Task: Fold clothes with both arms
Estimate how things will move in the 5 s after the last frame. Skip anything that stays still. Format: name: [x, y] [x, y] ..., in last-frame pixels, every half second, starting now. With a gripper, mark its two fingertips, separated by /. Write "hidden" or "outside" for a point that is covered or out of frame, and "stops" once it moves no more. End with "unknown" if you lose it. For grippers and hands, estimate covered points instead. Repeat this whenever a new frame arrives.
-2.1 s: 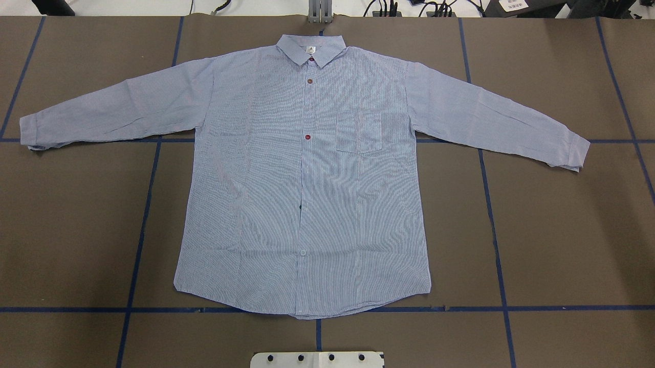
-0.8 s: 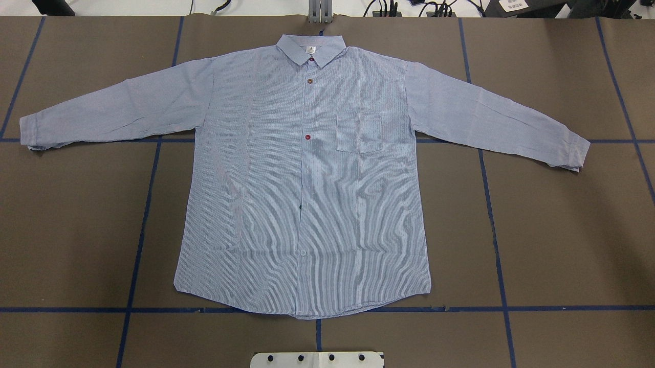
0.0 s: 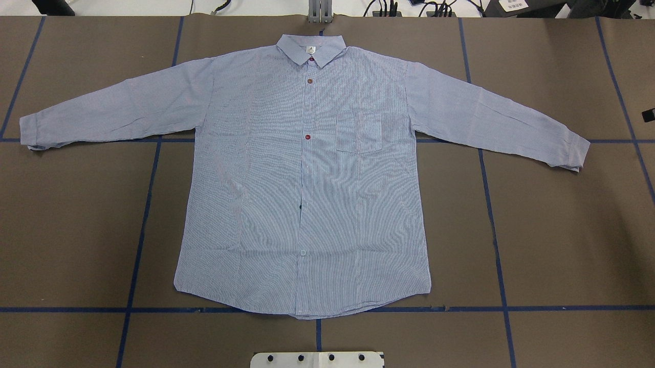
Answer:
light blue striped shirt: [305, 169] [305, 169] [305, 169] [305, 169] [305, 169] [305, 169] [305, 169] [305, 169] [296, 169] [284, 170] [277, 173]
robot's right gripper: [640, 118]/outside [574, 138]/[606, 138] [571, 148]/[598, 150] [565, 158]/[590, 159] [564, 160]/[587, 161] [565, 162]/[586, 163] [568, 163]/[581, 164] [566, 156]/[566, 156] [517, 119]/[518, 119] [405, 99]/[405, 99] [323, 86]/[323, 86]

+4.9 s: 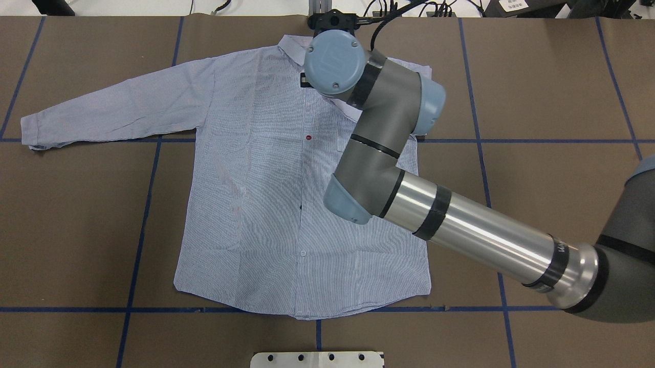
robot's left gripper: outside outside outside outside outside outside outside/[2, 126] outside/[23, 132] [10, 133]/[31, 133] [20, 138]/[40, 138] [27, 139]/[36, 140]
robot's right gripper: [331, 85]/[332, 85] [281, 100]/[282, 100] [258, 111]/[276, 109] [240, 103]/[278, 101] [286, 77]/[328, 74] [412, 66]/[456, 57] [519, 81]/[563, 67] [537, 86]/[582, 71] stops

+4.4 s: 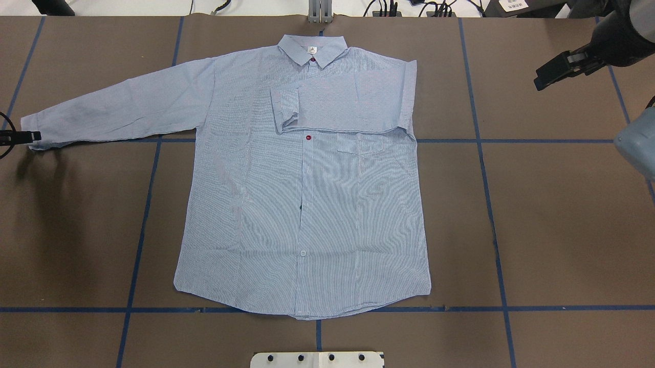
light blue striped shirt: [276, 173] [277, 173] [278, 173] [283, 173] [291, 174] [298, 177] [305, 181] stops
robot's left gripper: [18, 137]/[39, 137] [24, 139]/[38, 140] [41, 134]/[41, 134] [72, 104]/[72, 104] [156, 66]/[157, 66] [250, 65]/[251, 65] [320, 70]/[321, 70] [353, 93]/[353, 93] [364, 125]/[376, 124] [340, 135]/[378, 135] [257, 163]/[295, 173]
robot's right gripper: [538, 85]/[582, 71] [538, 85]/[582, 71] [538, 85]/[582, 71] [538, 85]/[583, 71] [537, 86]/[582, 72] [538, 86]/[582, 72] [538, 86]/[583, 72] [539, 86]/[584, 73] [540, 87]/[585, 74] [510, 92]/[556, 85] [423, 154]/[469, 156]

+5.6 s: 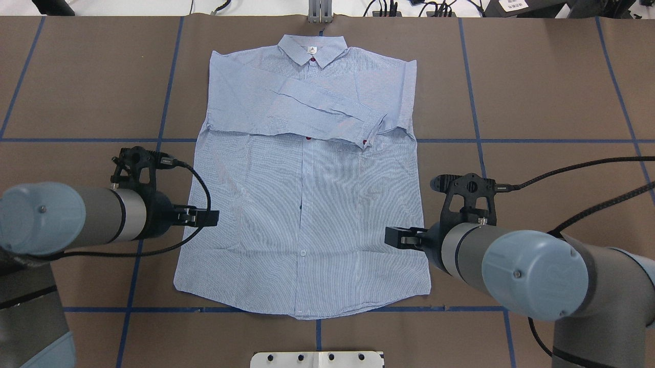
robot's left gripper: [174, 227]/[212, 230] [165, 263]/[204, 263] [167, 267]/[201, 264] [171, 270]/[199, 267] [173, 274]/[198, 271] [184, 273]/[190, 272] [188, 272]/[188, 272] [198, 270]/[199, 270] [203, 268]/[203, 268] stops
robot's right gripper: [396, 241]/[442, 244] [396, 246]/[442, 249] [396, 246]/[442, 250] [396, 246]/[442, 250] [396, 246]/[442, 250] [396, 247]/[442, 250] [399, 251]/[445, 254] [408, 262]/[449, 268] [411, 268]/[442, 276] [424, 273]/[442, 278] [425, 278]/[438, 281]

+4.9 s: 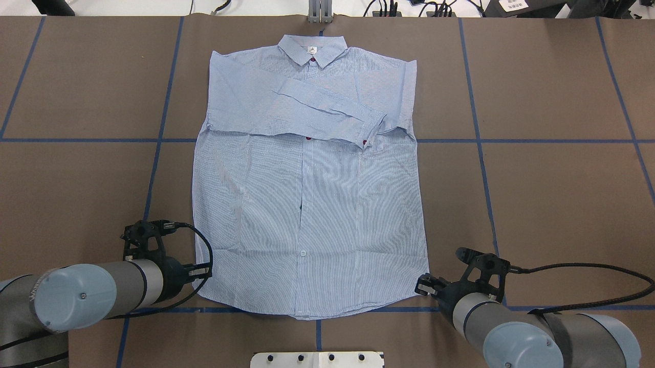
light blue striped shirt: [309, 182] [309, 182] [309, 182] [309, 182] [309, 182] [309, 182] [309, 182] [313, 199] [307, 237] [310, 207] [312, 181]
robot's left gripper: [205, 269]/[206, 269] [205, 268]/[206, 268] [205, 268]/[206, 268] [205, 268]/[206, 268] [205, 268]/[205, 268] [204, 268]/[204, 268] [205, 267]/[206, 267] [187, 278]/[188, 278] [145, 312]/[146, 312] [207, 229]/[207, 229] [201, 153]/[201, 153]
robot's right gripper: [425, 277]/[438, 281] [423, 282]/[435, 285] [423, 287]/[436, 290] [421, 291]/[434, 294] [421, 293]/[433, 296] [425, 293]/[430, 294] [428, 288]/[428, 288] [448, 308]/[448, 308] [465, 307]/[465, 307] [452, 248]/[453, 248] [442, 180]/[442, 181]

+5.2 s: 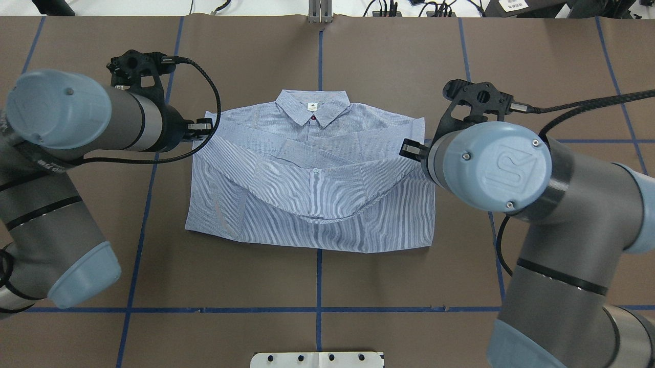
robot's left gripper: [199, 135]/[200, 135] [209, 121]/[209, 121] [210, 122]/[210, 122] [209, 120]/[210, 120] [184, 105]/[213, 111] [162, 119]/[198, 128] [167, 158]/[203, 165] [182, 195]/[217, 199] [175, 203]/[210, 207] [176, 207]/[210, 211] [181, 212]/[211, 216]
robot's right gripper: [431, 159]/[432, 159] [422, 132]/[422, 132] [422, 134]/[422, 134] [421, 131]/[422, 131] [407, 114]/[433, 118] [415, 112]/[456, 115] [424, 117]/[465, 119] stops

